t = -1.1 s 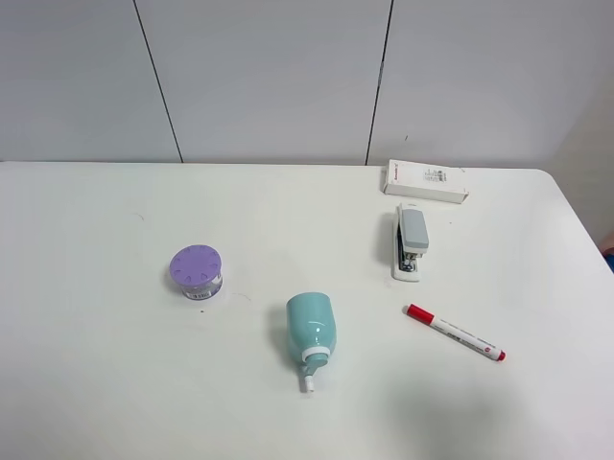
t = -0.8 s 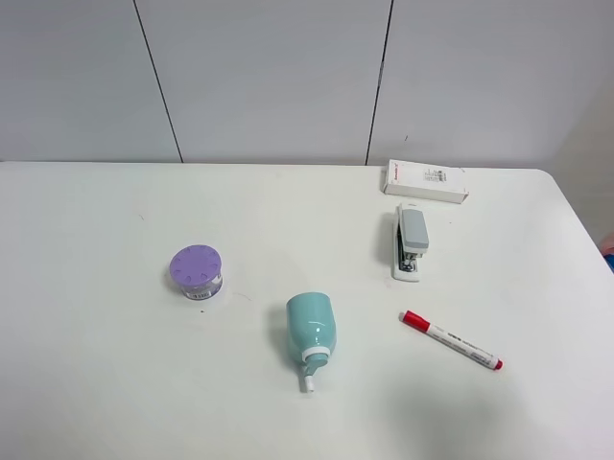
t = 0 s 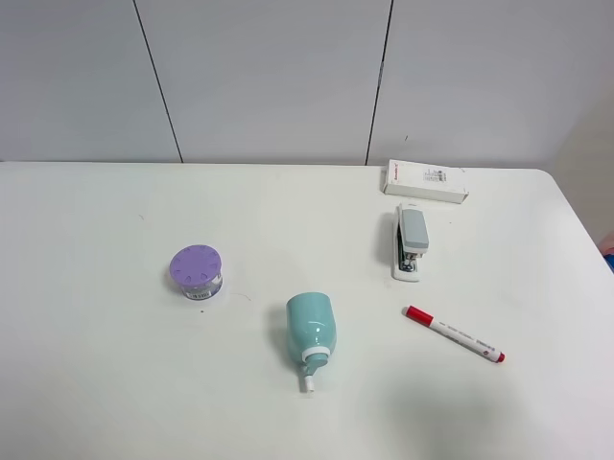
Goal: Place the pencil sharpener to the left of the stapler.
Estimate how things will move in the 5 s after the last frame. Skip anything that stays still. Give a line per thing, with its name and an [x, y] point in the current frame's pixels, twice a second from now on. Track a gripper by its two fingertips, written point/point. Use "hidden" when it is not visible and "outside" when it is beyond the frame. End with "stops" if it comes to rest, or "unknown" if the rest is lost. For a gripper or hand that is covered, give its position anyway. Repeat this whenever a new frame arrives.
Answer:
teal pencil sharpener: [311, 333] [311, 333] [311, 333] [311, 333] [311, 333] [311, 333] [311, 333] [314, 335] [319, 338] [334, 300] [377, 229]
black robot gripper: outside [549, 268]/[600, 293] [409, 207]/[504, 225] [299, 242]/[391, 250] [288, 277]/[376, 281] [277, 313]/[362, 313] [274, 334]/[352, 331] [281, 343]/[347, 337] [292, 346]/[345, 339] [307, 301]/[361, 301] [352, 230]/[402, 237]

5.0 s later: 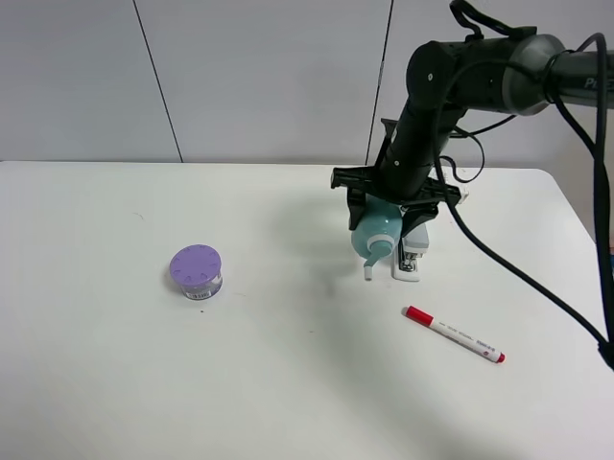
teal pencil sharpener: [377, 229] [358, 221] [359, 227] stops
black robot gripper: [352, 230]/[402, 237] [335, 221]/[381, 229] [336, 228]/[381, 233] [336, 231]/[382, 236] [334, 211]/[390, 217] [334, 176]/[402, 184] [404, 113]/[489, 116] outside outside outside outside

